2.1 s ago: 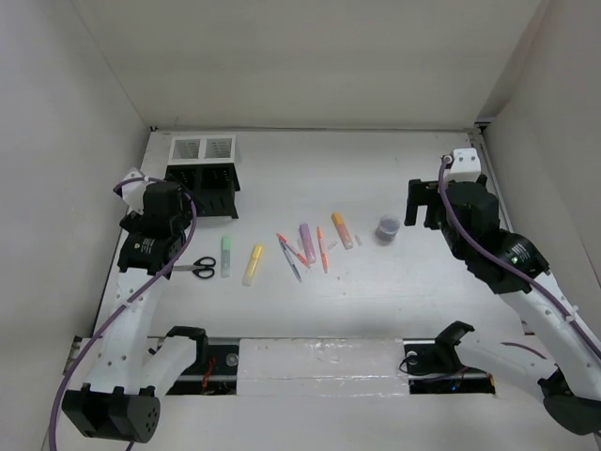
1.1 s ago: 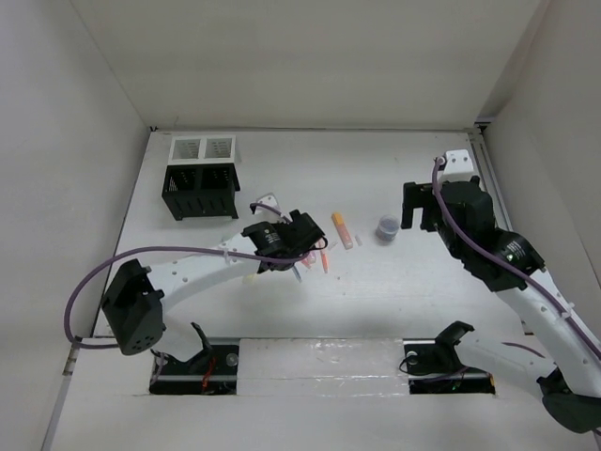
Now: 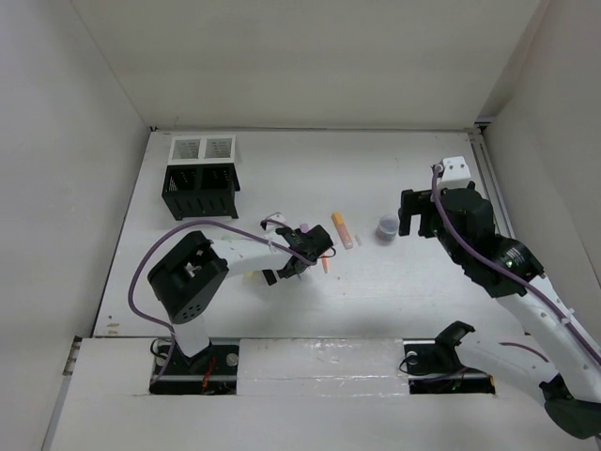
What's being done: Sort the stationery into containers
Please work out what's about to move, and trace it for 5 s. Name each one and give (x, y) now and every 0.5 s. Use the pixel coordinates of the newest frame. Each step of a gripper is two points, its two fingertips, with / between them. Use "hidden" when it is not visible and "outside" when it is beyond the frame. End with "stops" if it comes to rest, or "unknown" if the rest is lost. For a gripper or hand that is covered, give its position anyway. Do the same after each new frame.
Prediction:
robot's left gripper: (272, 274)/(297, 262) (276, 272)/(292, 264) (278, 267)/(280, 266) (281, 270)/(283, 269) (279, 250)/(281, 250) (256, 230)/(258, 230) (254, 228)/(257, 227) (247, 223)/(249, 222) stops
robot's right gripper: (401, 209)/(440, 204) (402, 209)/(441, 203) (400, 210)/(438, 204) (389, 210)/(425, 202) (365, 214)/(398, 202) (337, 225)/(362, 212) (360, 214)/(372, 209) (356, 232)/(365, 226) (355, 237)/(364, 232) stops

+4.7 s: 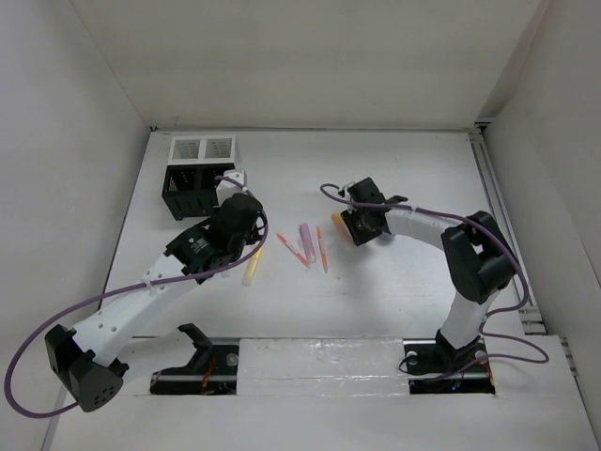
blue pen: hidden hidden (260, 221) (276, 223) (299, 227) (302, 234) stops
clear pen cap: hidden hidden hidden hidden (367, 167) (355, 171) (342, 178) (329, 186) (325, 189) (325, 191) (323, 194)
robot's left gripper: (249, 223)/(251, 223) (249, 224)/(251, 223) (250, 224)/(252, 224) (282, 230)/(284, 230) (296, 233)/(298, 234) (301, 241)/(302, 242) (299, 240)/(301, 241) (300, 243)/(301, 244) (300, 241)/(301, 243) stops
robot's right gripper: (356, 242)/(365, 237) (356, 240)/(361, 237) (361, 236)/(361, 236) (361, 186)/(361, 186) (370, 165)/(370, 165) (354, 170)/(354, 170) (344, 176)/(344, 176) (331, 183)/(331, 183) (326, 186)/(326, 186) (327, 188)/(327, 188) (323, 193)/(323, 193)

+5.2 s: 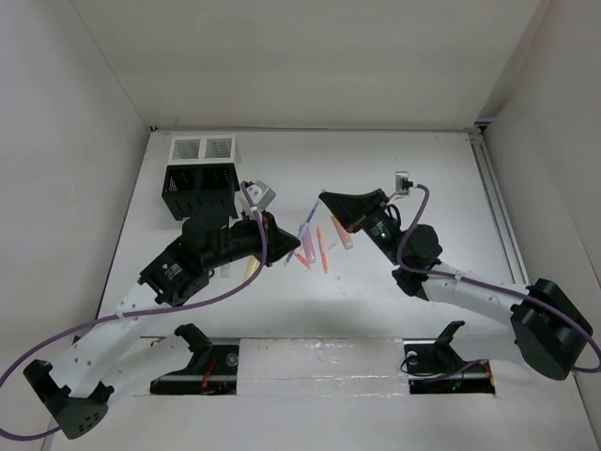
clear pen cap: (320, 195) (323, 193) (324, 192) (324, 194) (321, 196) (317, 199) (315, 201) (309, 198) (304, 199) (298, 201) (292, 203)
robot's right gripper: (322, 193)/(322, 193) (325, 190)/(325, 190) (326, 189)/(326, 189) (325, 192)/(325, 192) (322, 194)/(322, 194) (318, 197)/(318, 197) (315, 199)/(315, 199) (310, 197)/(310, 197) (304, 198)/(304, 198) (299, 200)/(299, 200) (293, 203)/(293, 203)

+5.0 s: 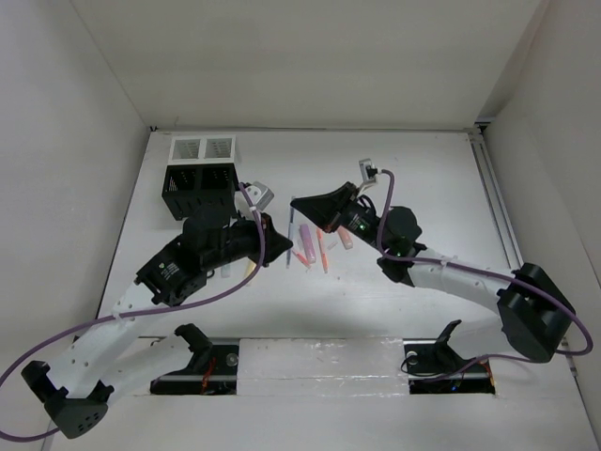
blue pen: (290, 235) (289, 239) (290, 235) (288, 218) (269, 189) hidden hidden hidden hidden hidden hidden
clear pen cap: (292, 203) (289, 207) (293, 205) (292, 188) (266, 160) hidden hidden hidden hidden hidden hidden
robot's left gripper: (289, 239)/(291, 240) (289, 242)/(291, 243) (288, 240)/(290, 241) (287, 224)/(289, 225) (278, 209)/(280, 209) (222, 121)/(224, 121) (179, 110)/(181, 109) (175, 117)/(177, 116) (183, 137)/(185, 136) (185, 146)/(187, 145) (186, 151)/(188, 150)
robot's right gripper: (292, 203)/(292, 203) (289, 206)/(289, 206) (291, 207)/(292, 205) (290, 224)/(293, 217) (322, 211)/(325, 202) (348, 211)/(357, 199) (345, 223)/(355, 212) (340, 232)/(350, 222) stops

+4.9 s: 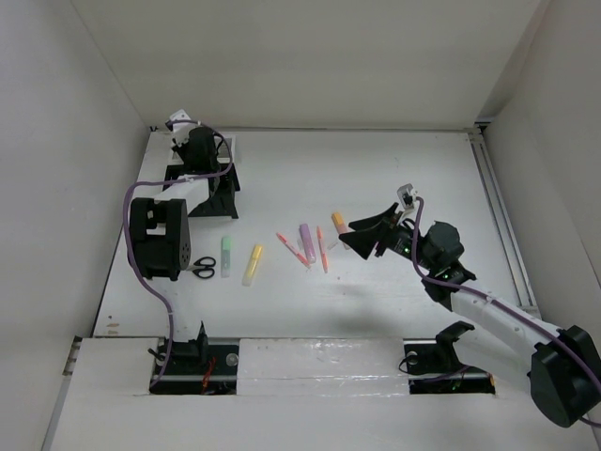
pink-red pen: (293, 250) (293, 250) (293, 250) (293, 250) (293, 250) (293, 250) (293, 250) (293, 250) (291, 251) (287, 254) (283, 257)
robot's left gripper: (186, 151)/(188, 150) (184, 152)/(191, 147) (187, 143)/(201, 134) (175, 103)/(208, 81) (254, 209)/(286, 192) (276, 255)/(304, 237) (275, 257)/(299, 238) (275, 259)/(297, 241) (274, 266)/(296, 248) (276, 267)/(293, 253) (281, 262)/(283, 260)
robot's right gripper: (339, 235)/(348, 224) (339, 235)/(348, 224) (338, 234)/(348, 222) (332, 223)/(354, 211) (352, 217)/(377, 208) (363, 217)/(389, 207) (360, 220)/(385, 209) (358, 222)/(384, 211) (358, 223)/(383, 211) (360, 225)/(385, 212) (363, 224)/(388, 211)

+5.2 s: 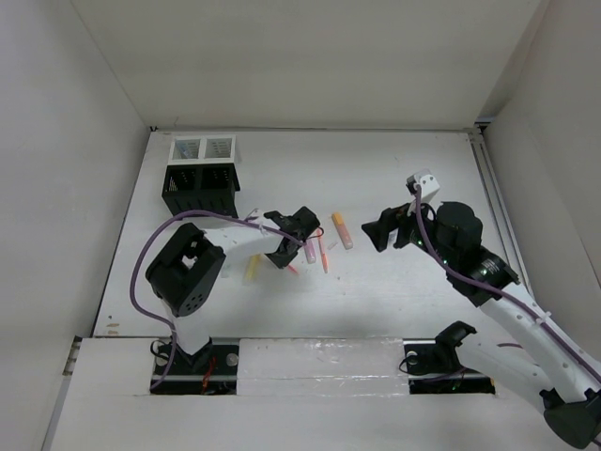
pink-red pen: (281, 258) (284, 252) (270, 238) (256, 228) (259, 228) (263, 230) stops
robot's left gripper: (281, 261)/(283, 260) (283, 255)/(284, 254) (269, 220)/(271, 220) (254, 231)/(256, 231) (261, 232)/(263, 232) stops
robot's right gripper: (362, 225)/(387, 211) (356, 223)/(380, 210) (339, 218)/(363, 207) (331, 220)/(354, 220) (320, 225)/(340, 231) (323, 235)/(340, 243) (327, 231)/(342, 239) (329, 236)/(343, 244) (330, 238)/(341, 244) (335, 241)/(337, 243) (334, 241)/(336, 242)

